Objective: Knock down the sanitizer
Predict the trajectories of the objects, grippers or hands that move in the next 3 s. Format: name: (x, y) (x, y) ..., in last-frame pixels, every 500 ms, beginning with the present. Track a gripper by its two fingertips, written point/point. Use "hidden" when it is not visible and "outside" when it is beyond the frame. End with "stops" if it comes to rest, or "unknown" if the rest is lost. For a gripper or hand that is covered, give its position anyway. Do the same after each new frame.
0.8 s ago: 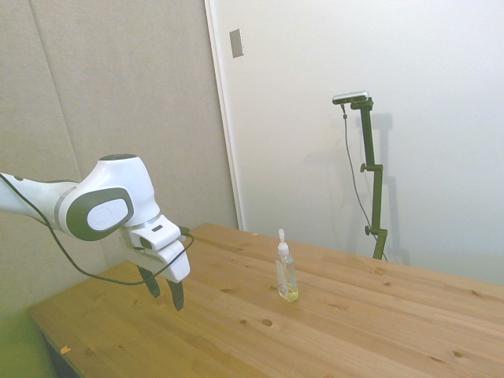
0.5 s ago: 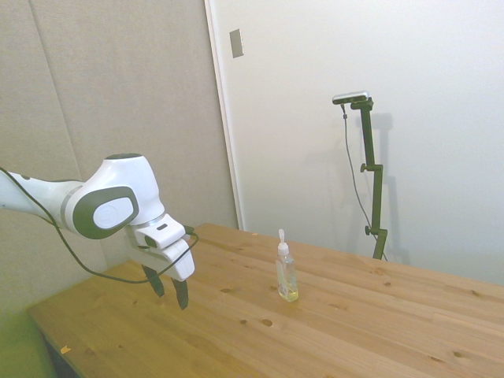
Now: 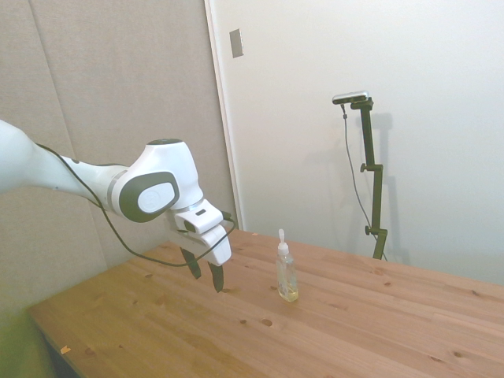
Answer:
clear sanitizer pump bottle: (287, 272) (287, 272) (287, 272) (297, 273) (312, 274) stops
gripper: (218, 287)/(198, 275) (245, 276)/(231, 267) (263, 273)/(257, 269) (286, 269)/(286, 268) (292, 263)/(292, 263) (260, 267)/(260, 267) (241, 277)/(232, 271)

